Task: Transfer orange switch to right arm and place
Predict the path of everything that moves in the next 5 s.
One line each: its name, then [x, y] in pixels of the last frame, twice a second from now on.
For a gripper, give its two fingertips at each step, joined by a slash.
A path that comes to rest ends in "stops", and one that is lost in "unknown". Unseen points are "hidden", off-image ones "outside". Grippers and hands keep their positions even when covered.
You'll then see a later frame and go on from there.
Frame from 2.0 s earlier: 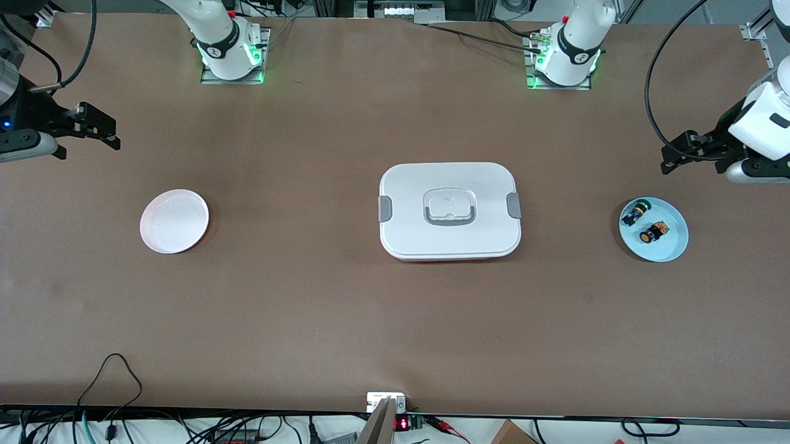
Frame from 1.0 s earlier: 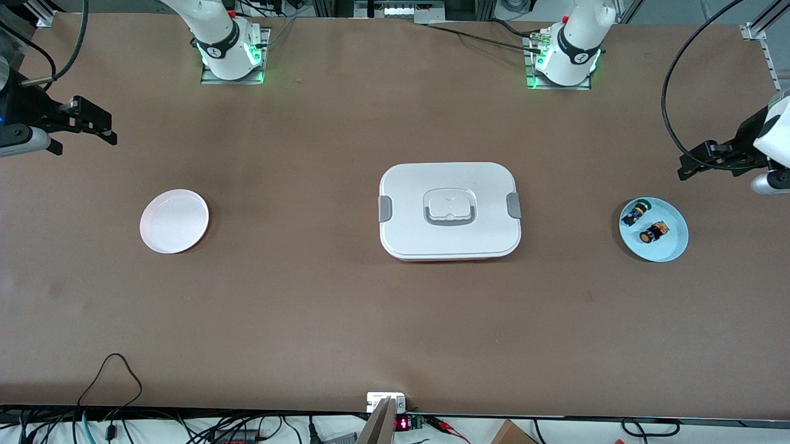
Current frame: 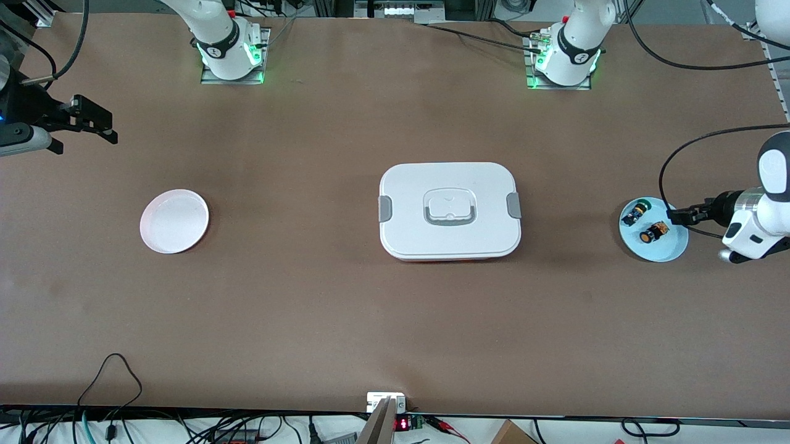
orange and black switch: [654, 232] [654, 232] [654, 232] [654, 232] [651, 229] [639, 219] [594, 203] [538, 200] [457, 205] [397, 206] [383, 201]
robot's left gripper: [669, 214]/[704, 204] [654, 234]/[684, 220] [642, 243]/[669, 230] [641, 242]/[669, 229] [638, 235]/[659, 225] [634, 218]/[659, 210] [590, 204]/[620, 203] [526, 187]/[542, 203] [446, 187]/[455, 222] [389, 188]/[395, 226] [377, 182]/[382, 220]
robot's right gripper: [63, 150]/[113, 141] [63, 150]/[113, 141] [63, 150]/[113, 141] [62, 150]/[112, 140] [62, 150]/[112, 140] [63, 150]/[112, 140] [65, 150]/[115, 140] [67, 151]/[116, 141] [157, 150]/[195, 131] [248, 160]/[263, 141] [299, 168]/[296, 163]

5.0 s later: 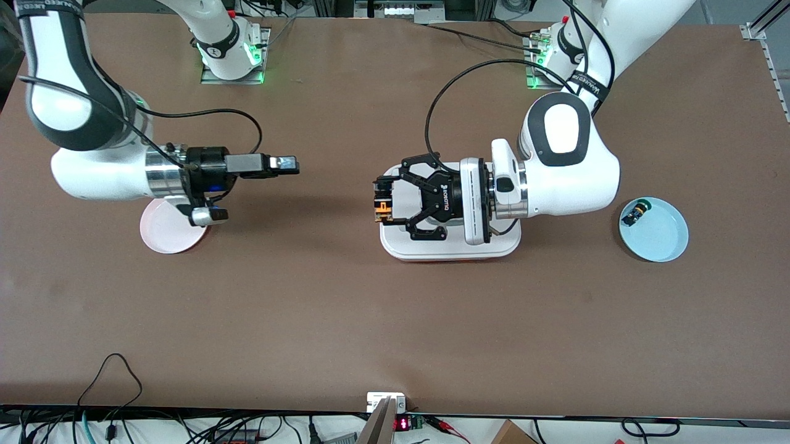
orange and black switch: [383, 201] [383, 201] [379, 199] [372, 196] [364, 194] [364, 194] [364, 194] [364, 194] [364, 194] [351, 194] [332, 194]
robot's left gripper: [377, 182]/[382, 220] [377, 182]/[382, 221] [373, 179]/[378, 218] [362, 174]/[367, 212] [358, 172]/[363, 210] [358, 172]/[363, 210] [358, 172]/[363, 210] [359, 173]/[364, 211] [359, 173]/[364, 211] [362, 166]/[369, 217] [376, 162]/[382, 214]
robot's right gripper: [299, 168]/[297, 163] [333, 178]/[324, 188] [361, 183]/[353, 197] [375, 191]/[370, 205] [379, 191]/[374, 204] [378, 191]/[373, 203] [373, 189]/[368, 199] [373, 191]/[370, 198] [373, 191]/[370, 197] [371, 192]/[368, 198] [343, 194]/[343, 198]

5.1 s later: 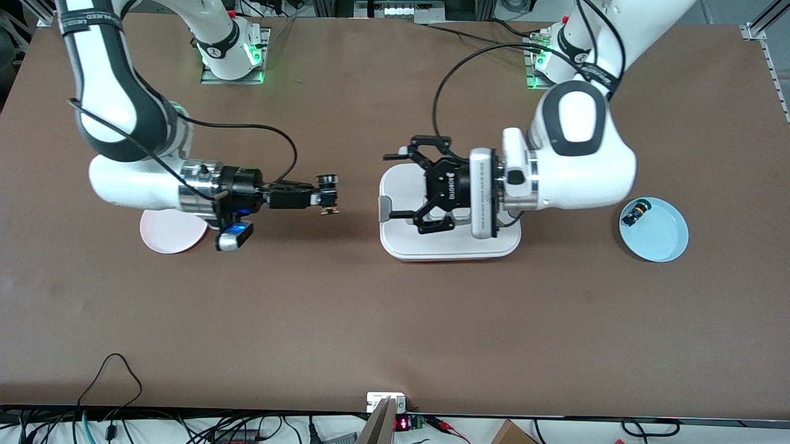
orange and black switch: [328, 194] [267, 192] [205, 200] [173, 211] [168, 215] [174, 213] [173, 216] stops
robot's left gripper: [385, 159]/[390, 212] [471, 158]/[473, 206] [503, 176]/[523, 207] [559, 201]/[597, 216] [599, 206]/[644, 214] [639, 207]/[688, 211] [673, 201]/[727, 200] [693, 192]/[748, 187] [698, 179]/[754, 173] stops
robot's right gripper: [333, 195]/[333, 199] [273, 194]/[279, 195] [202, 197]/[214, 192] [155, 232]/[170, 227] [161, 221]/[175, 217] [165, 218]/[179, 214] [166, 223]/[179, 219] [149, 230]/[180, 220] [124, 215]/[163, 202] [73, 163]/[121, 152] [57, 155]/[109, 144]

